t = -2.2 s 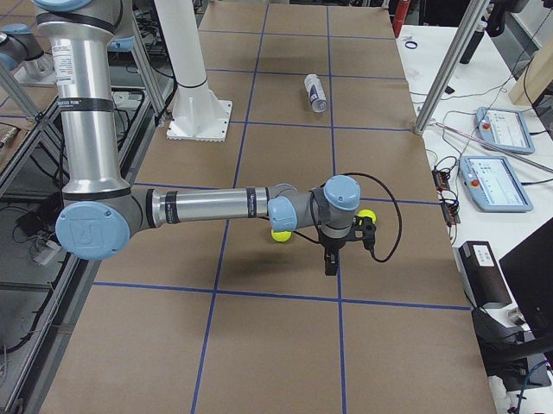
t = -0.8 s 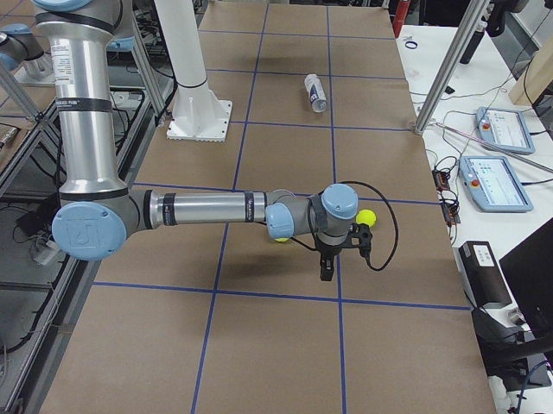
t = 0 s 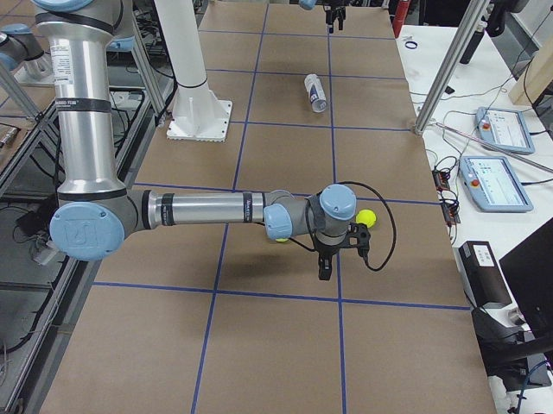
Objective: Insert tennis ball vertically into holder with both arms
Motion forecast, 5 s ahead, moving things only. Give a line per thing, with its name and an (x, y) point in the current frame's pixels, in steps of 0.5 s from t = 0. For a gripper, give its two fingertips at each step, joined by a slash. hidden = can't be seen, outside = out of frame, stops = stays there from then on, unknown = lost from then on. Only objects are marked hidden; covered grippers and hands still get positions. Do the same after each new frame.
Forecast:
robot's left gripper: (338, 34)/(330, 37) (339, 51)/(329, 53) (336, 66)/(323, 67) (342, 70)/(326, 72) (341, 78)/(323, 81) (335, 88)/(317, 92) (328, 94)/(310, 96) (327, 97)/(309, 100) (326, 99)/(308, 102) (325, 101)/(308, 104) (326, 104)/(308, 107)

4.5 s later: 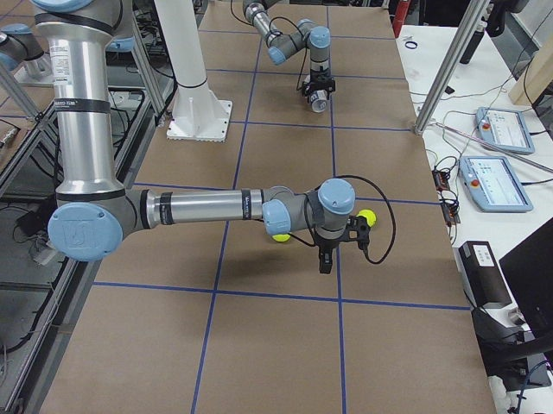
clear tennis ball can: (315, 92) (315, 92) (315, 92) (315, 92) (317, 92) (324, 89) (331, 87) (331, 91) (330, 95) (324, 101) (315, 106)
robot's left gripper: (325, 101)/(308, 104) (326, 104)/(308, 107) (325, 105)/(308, 107) (327, 106)/(309, 109) (327, 107)/(310, 109) (328, 107)/(313, 110) (338, 94)/(322, 98) (346, 85)/(331, 91) (348, 78)/(333, 84) (337, 84)/(323, 90) (324, 90)/(309, 95)
robot's right gripper: (322, 242)/(323, 269) (321, 242)/(322, 269) (322, 241)/(322, 268) (321, 239)/(322, 266) (320, 238)/(321, 266) (321, 238)/(321, 265) (321, 237)/(321, 264) (320, 235)/(321, 262) (323, 230)/(324, 257) (325, 221)/(328, 248) (325, 215)/(329, 242)

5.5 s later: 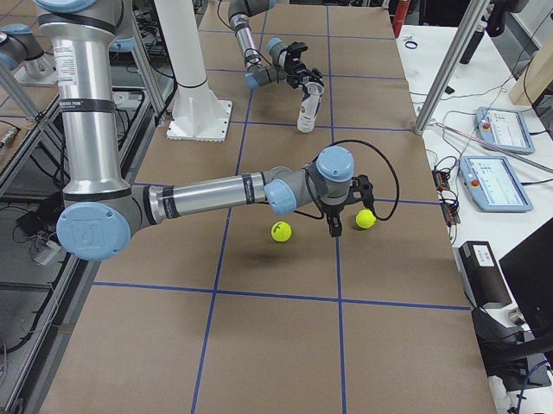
yellow tennis ball with logo: (281, 231) (281, 231) (281, 231) (281, 231) (281, 231) (281, 231) (281, 231) (282, 225) (284, 216) (291, 177) (298, 131)
robot's right gripper: (327, 206)/(333, 232) (326, 201)/(334, 226) (325, 199)/(333, 224) (312, 201)/(317, 226) (292, 203)/(293, 226) (284, 211)/(284, 233) (282, 219)/(283, 239) (282, 225)/(283, 240) (285, 212)/(285, 227) (303, 160)/(301, 174) (307, 111)/(303, 123)

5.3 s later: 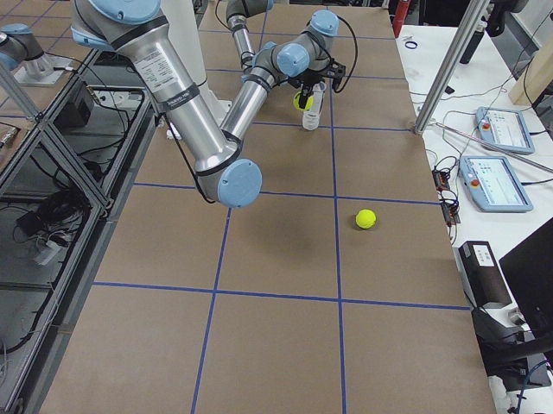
yellow tennis ball with logo: (303, 101) (311, 85) (314, 79) (317, 75) (317, 75) (315, 77) (313, 79) (312, 81) (311, 83) (310, 96) (309, 109)
robot's right gripper: (307, 93)/(302, 105) (316, 78)/(311, 90) (323, 71)/(318, 82) (322, 69)/(317, 81) (319, 71)/(313, 82) (318, 73)/(312, 83) (316, 75)/(311, 86) (314, 77)/(309, 87) (314, 78)/(309, 88) (314, 78)/(309, 89) (317, 74)/(310, 89)

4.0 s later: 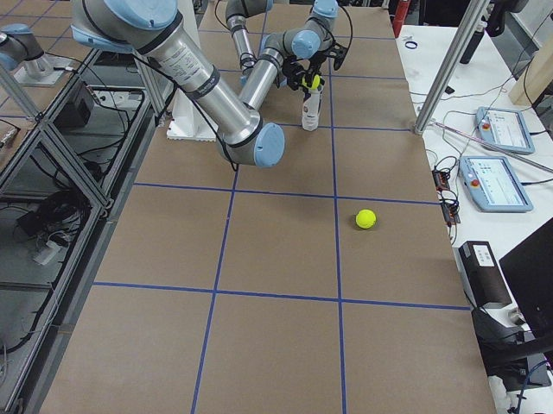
yellow tennis ball with logo: (311, 82) (310, 95) (309, 108) (308, 121) hidden hidden hidden hidden (308, 121) stops
robot's right gripper: (314, 78)/(309, 88) (314, 78)/(309, 89) (317, 74)/(310, 90) (318, 74)/(310, 89) (323, 78)/(315, 94) (345, 111)/(338, 128) (361, 167)/(355, 184) (363, 200)/(361, 217) (363, 206)/(362, 224) (362, 207)/(361, 224) (362, 212)/(362, 223)

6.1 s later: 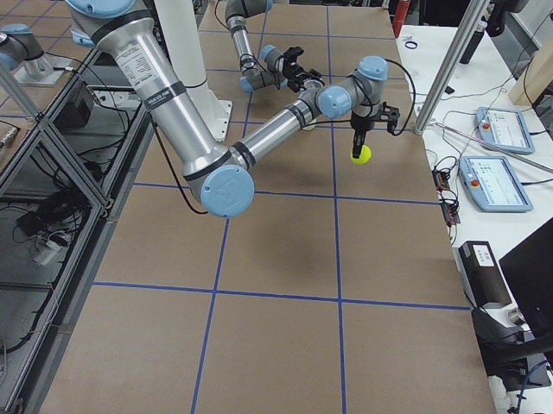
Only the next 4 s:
plain yellow tennis ball: (360, 154) (343, 123) (326, 92) (316, 71) (321, 75) (318, 74) (315, 84) (312, 96) (309, 107)
robot's right gripper: (357, 146)/(355, 157) (332, 97)/(327, 108) (316, 69)/(311, 79) (317, 64)/(311, 74) (320, 70)/(315, 80) (317, 68)/(312, 78) (316, 73)/(310, 83) (317, 68)/(308, 85) (320, 71)/(311, 88)

